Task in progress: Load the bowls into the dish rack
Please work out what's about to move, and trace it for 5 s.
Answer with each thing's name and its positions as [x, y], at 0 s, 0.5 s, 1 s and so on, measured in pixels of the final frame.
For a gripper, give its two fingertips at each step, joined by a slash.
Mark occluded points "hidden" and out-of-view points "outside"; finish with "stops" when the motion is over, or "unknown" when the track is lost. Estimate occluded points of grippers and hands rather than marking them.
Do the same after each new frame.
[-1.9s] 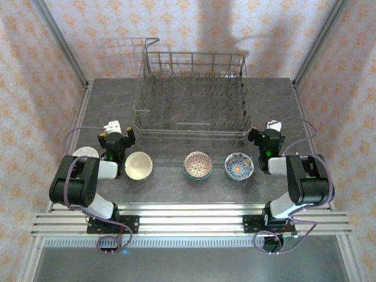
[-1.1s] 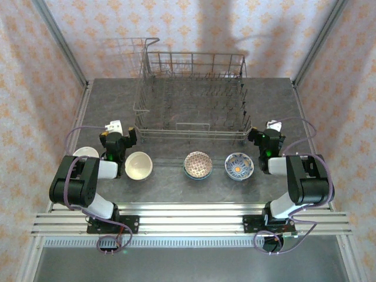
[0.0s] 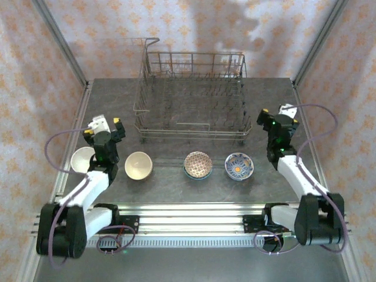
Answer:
grey wire dish rack: [193, 96] [193, 96] [193, 96] [195, 97] [206, 98] [222, 99] [232, 100] stops
robot's left gripper: [92, 127]/[114, 120] [94, 106]/[116, 98] [117, 109]/[137, 103] [130, 110]/[150, 106] [145, 111]/[165, 109] [165, 109]/[185, 109] [180, 109]/[200, 111] [173, 106]/[193, 106] [187, 126]/[206, 128] [201, 145]/[216, 146] [214, 161]/[228, 164]
robot's right gripper: [267, 112]/[289, 119] [252, 94]/[273, 98] [244, 108]/[264, 109] [251, 109]/[269, 112] [261, 110]/[276, 115] [276, 111]/[291, 119] [288, 113]/[305, 124] [283, 107]/[303, 117] [265, 125]/[285, 133] [265, 128]/[285, 136] [268, 129]/[288, 137]

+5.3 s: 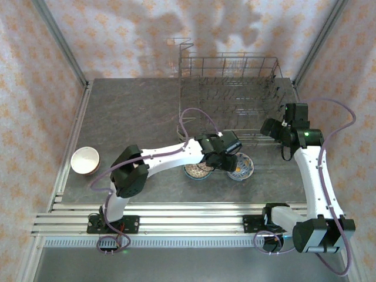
robot's left gripper: [218, 163]/[231, 166] [219, 165]/[230, 167] [223, 166]/[229, 167] [224, 166]/[227, 167] [222, 165]/[229, 167] [224, 165]/[228, 166] [223, 165]/[229, 166] [223, 167]/[227, 167] [227, 166]/[227, 166] [227, 163]/[227, 163] [227, 159]/[227, 159]

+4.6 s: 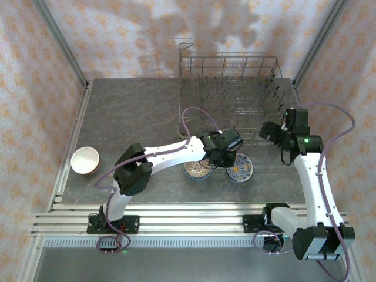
blue and yellow patterned bowl: [239, 167] [239, 163] [237, 155] [235, 143] [234, 134] [236, 133] [237, 126] [260, 111] [276, 99] stops
robot's left gripper: [227, 163]/[227, 163] [227, 158]/[227, 158] [226, 153]/[226, 153] [221, 135]/[221, 135] [221, 128]/[221, 128] [221, 127]/[222, 127] [218, 118]/[226, 119] [191, 91]/[209, 88] [162, 92]/[178, 86] stops
robot's right gripper: [266, 131]/[287, 140] [264, 131]/[285, 140] [261, 131]/[280, 139] [251, 130]/[265, 135] [246, 132]/[253, 135] [246, 133]/[248, 134] [249, 129]/[249, 129] [269, 108]/[269, 108] [291, 102]/[291, 102] [291, 102]/[291, 102] [283, 97]/[283, 97]

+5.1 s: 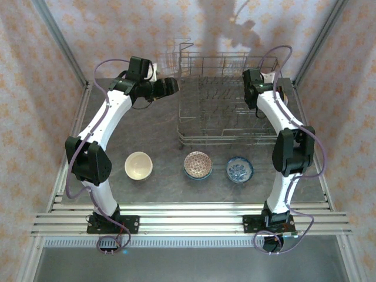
blue and yellow patterned bowl: [276, 99] [273, 102] [270, 105] [267, 109] [267, 113] stops
robot's left gripper: [162, 94]/[176, 88] [161, 94]/[176, 88] [161, 97]/[176, 92] [159, 101]/[174, 96] [161, 103]/[175, 98] [158, 105]/[173, 100] [183, 129]/[198, 129] [206, 152]/[218, 153] [219, 159]/[231, 160] [222, 161]/[234, 161] [221, 166]/[232, 166]
robot's right gripper: [283, 97]/[283, 97] [278, 97]/[278, 97] [275, 101]/[278, 100] [268, 108]/[274, 105] [262, 110]/[273, 106] [259, 101]/[278, 100] [257, 114]/[276, 117] [258, 119]/[277, 122] [257, 122]/[275, 125] [260, 122]/[279, 126] [260, 127]/[279, 131]

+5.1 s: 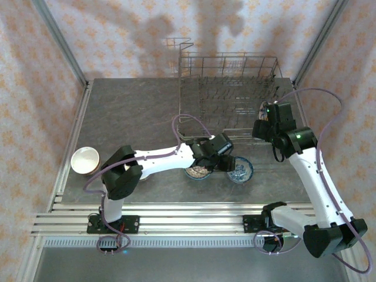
blue floral bowl: [239, 170] [239, 170] [239, 170] [238, 170] [237, 171] [241, 158] [244, 146] [234, 131] [233, 125] [234, 124] [237, 125]
robot's left gripper: [220, 166]/[232, 166] [222, 167]/[233, 167] [224, 168]/[230, 168] [225, 169]/[227, 169] [225, 169]/[225, 169] [225, 162]/[225, 162] [230, 141]/[230, 141] [218, 124]/[218, 124] [216, 120]/[216, 120] [219, 120]/[219, 120] [221, 122]/[221, 122]
robot's right gripper: [260, 128]/[279, 132] [259, 131]/[278, 134] [259, 130]/[277, 134] [258, 129]/[277, 133] [258, 129]/[277, 133] [261, 129]/[280, 133] [254, 128]/[272, 130] [248, 130]/[260, 131] [246, 127]/[254, 129] [245, 126]/[250, 128] [248, 127]/[250, 127]

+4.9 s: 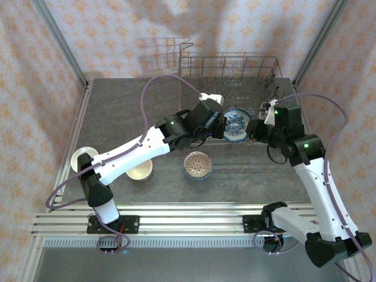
blue floral bowl: [237, 125] [238, 123] [245, 112] [255, 102] hidden [257, 95] [260, 96] [263, 98] [264, 98] [264, 100] [263, 100]
robot's left gripper: [221, 122]/[221, 122] [220, 120]/[224, 121] [200, 103]/[216, 103] [160, 87]/[174, 82] [155, 93]/[166, 87] [156, 94]/[167, 88] [156, 96]/[167, 89] [157, 96]/[168, 89] [163, 98]/[174, 91] [165, 99]/[176, 93] [166, 100]/[177, 94]
robot's right gripper: [248, 126]/[250, 127] [250, 127]/[250, 127] [259, 115]/[259, 115] [271, 97]/[271, 97] [271, 95]/[271, 95] [267, 99]/[267, 99] [267, 98]/[267, 98] [270, 94]/[270, 94] [269, 94]/[269, 94] stops

